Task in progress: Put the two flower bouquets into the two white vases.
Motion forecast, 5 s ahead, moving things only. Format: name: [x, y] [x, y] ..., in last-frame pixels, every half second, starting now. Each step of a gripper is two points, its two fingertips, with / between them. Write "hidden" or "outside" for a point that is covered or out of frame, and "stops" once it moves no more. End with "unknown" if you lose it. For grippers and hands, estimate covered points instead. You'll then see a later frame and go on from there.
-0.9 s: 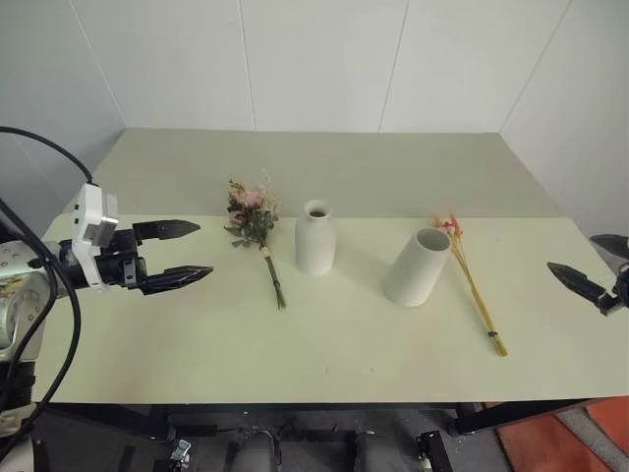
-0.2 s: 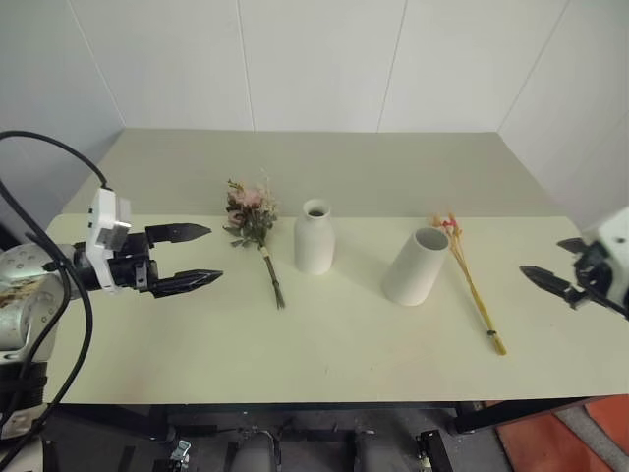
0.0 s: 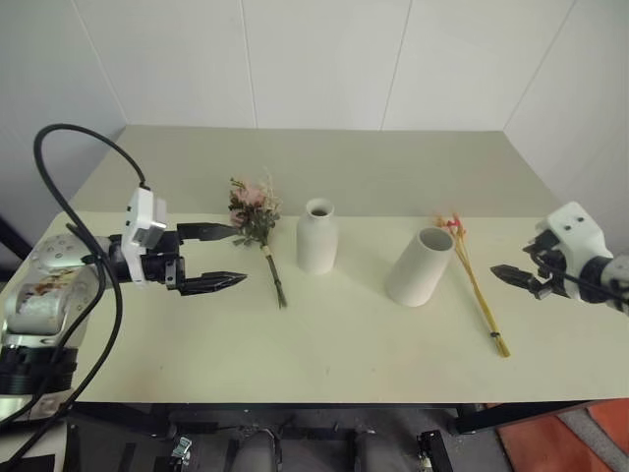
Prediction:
pink rose bouquet: [255, 228] [255, 228] [255, 228] [255, 228] [255, 228] [255, 228] [255, 228] [260, 227] [263, 227] [245, 173] [197, 39]
yellow wheat bouquet with red flowers: [470, 277] [470, 277] [478, 271] [502, 154] [509, 81] [479, 127] [448, 174] [452, 173] [451, 172] [451, 173] [456, 175]
left gripper: [241, 231]/[248, 276] [260, 233]/[265, 277] [255, 237]/[261, 282] [251, 236]/[257, 281] [246, 235]/[253, 279] [247, 230]/[255, 255] [248, 225]/[257, 231] [268, 234]/[283, 248] [274, 237]/[290, 249] [266, 197]/[273, 200] [232, 84]/[238, 83]
right gripper: [522, 250]/[490, 268] [477, 241]/[456, 283] [474, 234]/[469, 271] [495, 146]/[487, 161] [501, 92]/[491, 89] [493, 165]/[470, 179] [485, 237]/[449, 269] [502, 193]/[466, 234] [512, 187]/[475, 230] [526, 199]/[488, 239] [555, 221]/[513, 259]

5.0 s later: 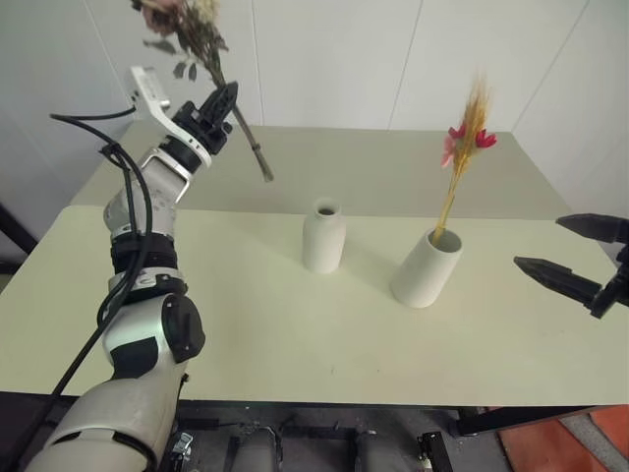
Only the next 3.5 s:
pink rose bouquet: [197, 39] [275, 48] [306, 59] [327, 77] [325, 117] [325, 135] stops
yellow wheat bouquet with red flowers: [456, 175] [450, 173] [451, 173] [448, 173] stops
left gripper: [232, 84]/[238, 83] [301, 103]/[306, 105] [325, 122]/[330, 125] [323, 146]/[339, 163] [278, 173]/[291, 204] [194, 191]/[205, 230] [184, 201]/[196, 246] [192, 204]/[203, 247]
right gripper: [555, 221]/[513, 259] [553, 225]/[510, 261] [554, 223]/[509, 259] [557, 224]/[511, 259] [561, 226]/[516, 259] [599, 235]/[551, 266] [627, 239]/[581, 267] [627, 243]/[580, 272]

